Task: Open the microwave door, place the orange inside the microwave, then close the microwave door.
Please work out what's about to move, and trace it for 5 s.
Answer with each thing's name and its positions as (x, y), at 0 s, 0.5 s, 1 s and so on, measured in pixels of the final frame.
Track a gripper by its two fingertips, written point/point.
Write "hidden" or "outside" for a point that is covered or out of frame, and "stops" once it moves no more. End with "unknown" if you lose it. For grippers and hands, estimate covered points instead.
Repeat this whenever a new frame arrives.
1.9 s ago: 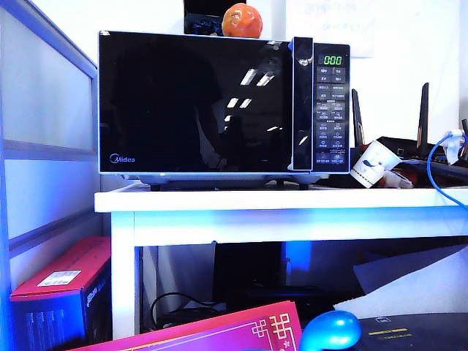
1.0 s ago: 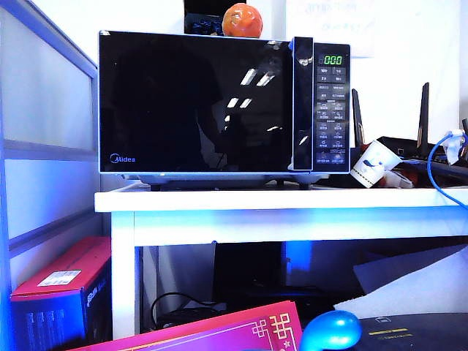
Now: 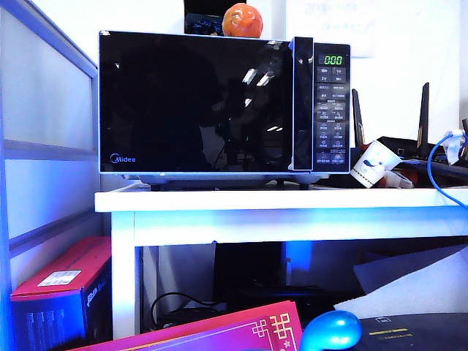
robot's right gripper: outside outside outside (307, 31)/(334, 40) (289, 57)/(330, 65) (274, 90)/(315, 96) (283, 92)/(308, 96) (286, 93)/(304, 95) (284, 92)/(302, 94) (281, 89)/(301, 91) (266, 59)/(305, 67)

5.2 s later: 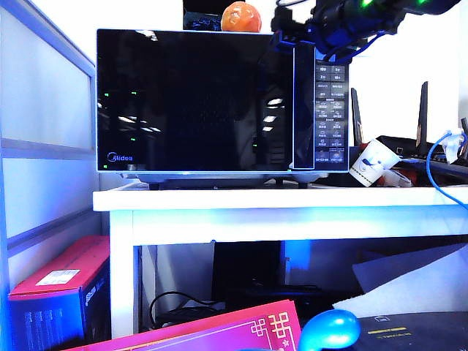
robot's left gripper: outside outside outside outside outside outside (154, 26)/(154, 26) (166, 36)/(166, 36) (170, 34)/(170, 34) (171, 27)/(171, 27) (173, 22)/(173, 22)
robot's right gripper: (266, 45)/(302, 53) (264, 31)/(300, 42) (268, 22)/(299, 34) outside outside (325, 8)/(364, 5) (336, 28)/(374, 20) (334, 70)/(370, 61) (311, 68)/(342, 62) (304, 61)/(330, 57) (300, 41)/(326, 38)

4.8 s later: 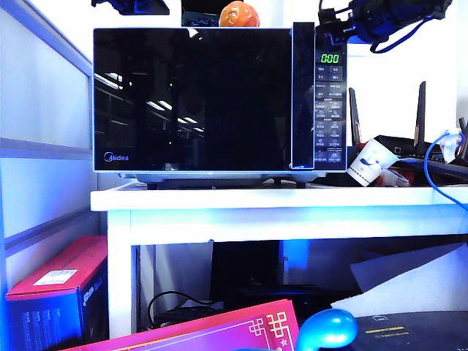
black microwave door: (204, 99) (201, 98) (203, 97) (205, 95) (204, 92) (201, 89) (204, 91) (206, 94) (206, 95) (206, 94) (203, 89)
robot's left gripper: (173, 21)/(173, 21) (174, 21)/(174, 21) (177, 20)/(177, 20) (186, 17)/(186, 17) (189, 6)/(189, 6) outside (194, 24)/(194, 24) (194, 30)/(194, 30) (195, 30)/(195, 30) (196, 30)/(196, 30) (192, 16)/(192, 16)
robot's right gripper: (304, 42)/(331, 39) (296, 40)/(320, 39) (301, 37)/(322, 42) (308, 18)/(324, 30) (306, 9)/(316, 25) outside/(308, 13) outside outside (318, 21)/(344, 25) (302, 43)/(322, 50) (288, 27)/(298, 38)

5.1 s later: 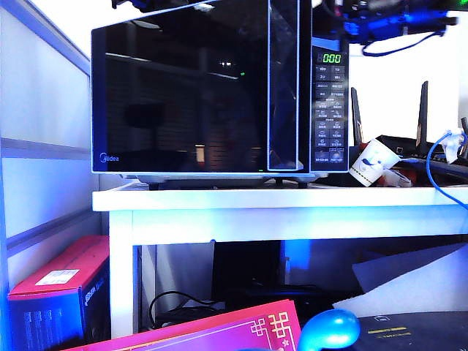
black microwave door: (202, 88) (193, 85) (182, 82) (156, 80) (134, 80) (74, 80) (58, 81) stops
robot's left gripper: (192, 13)/(192, 13) (191, 12)/(191, 12) (190, 7)/(190, 7) (189, 1)/(189, 1) (194, 9)/(194, 9) outside (192, 16)/(192, 16) (195, 43)/(195, 43) stops
robot's right gripper: (282, 24)/(292, 37) (252, 12)/(259, 28) outside/(226, 16) outside outside outside outside outside outside outside outside

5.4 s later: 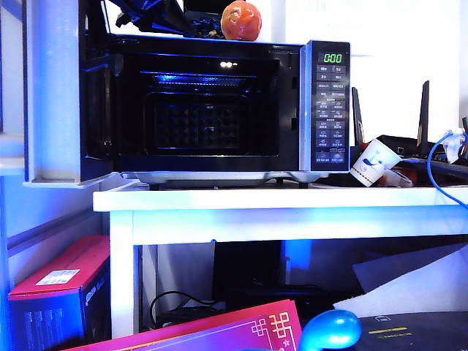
black microwave door: (60, 82) (57, 82) (54, 82) (52, 82) (52, 82) (51, 82) (47, 82) stops
orange: (241, 21) (241, 21) (242, 22) (242, 22) hidden hidden (247, 38) (229, 92) (217, 116) (204, 136) (205, 127)
robot's right gripper: outside outside (217, 5)/(252, 3) (225, 28)/(253, 25) (226, 19)/(255, 17) outside (230, 30)/(256, 33) (212, 90)/(236, 93) (197, 125)/(220, 121) (189, 145)/(211, 133) (192, 141)/(215, 127)

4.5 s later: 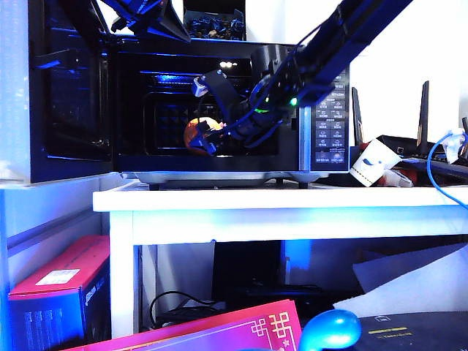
orange: (204, 136) (205, 127) (204, 125) (205, 136) stops
robot's left gripper: (193, 51)/(193, 51) (193, 51)/(193, 51) (193, 53)/(193, 53) (192, 53)/(192, 53) (192, 56)/(192, 56) (191, 57)/(191, 57) (191, 57)/(191, 57) (190, 57)/(190, 57) (191, 55)/(191, 55) (189, 22)/(189, 22) (184, 5)/(184, 5)
robot's right gripper: (189, 145)/(211, 133) (192, 141)/(215, 127) (187, 130)/(212, 119) (184, 139)/(213, 125) (191, 132)/(220, 119) (184, 135)/(212, 122) (186, 147)/(212, 131) (205, 121)/(231, 107) (219, 65)/(247, 52) outside outside

